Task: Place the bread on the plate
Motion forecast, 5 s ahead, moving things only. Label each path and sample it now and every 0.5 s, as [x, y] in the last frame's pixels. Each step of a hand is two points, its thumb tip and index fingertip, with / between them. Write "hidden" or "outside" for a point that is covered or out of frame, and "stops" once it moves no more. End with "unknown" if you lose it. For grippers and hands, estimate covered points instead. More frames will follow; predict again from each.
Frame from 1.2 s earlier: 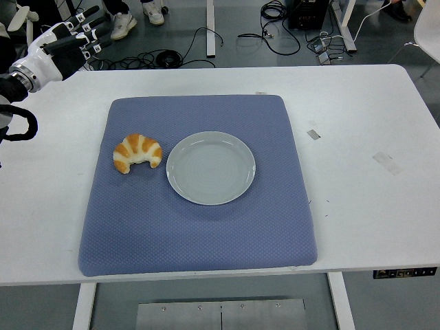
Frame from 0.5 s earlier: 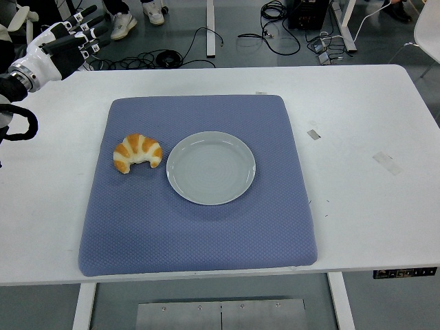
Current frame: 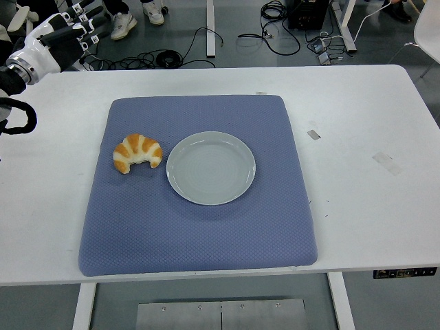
croissant bread: [137, 152] [137, 152] [137, 152] [137, 152] [137, 152] [137, 152] [137, 152] [137, 152] [136, 154] [135, 142] [153, 138]
white and black robot hand: [107, 19]/[93, 0] [105, 17]/[90, 0] [105, 16]/[89, 0] [113, 37]/[100, 6] [122, 97]/[123, 45] [124, 146]/[139, 98] [123, 164]/[143, 119] [129, 167]/[147, 125] [134, 162]/[147, 135] [134, 148]/[146, 127] [152, 143]/[164, 123]

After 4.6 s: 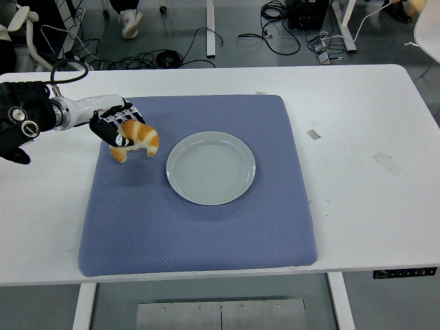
croissant bread: [134, 139] [158, 138] [183, 140] [200, 152] [207, 159] [207, 161] [209, 161] [212, 159] stops
white and black robot hand: [133, 144]/[145, 124] [158, 143]/[170, 123] [182, 145]/[195, 124] [199, 156]/[212, 137] [206, 163]/[218, 143] [206, 165]/[218, 145] [209, 165]/[221, 145] [209, 168]/[224, 134] [204, 139]/[214, 95] [198, 101]/[201, 52] [196, 72]/[193, 28]

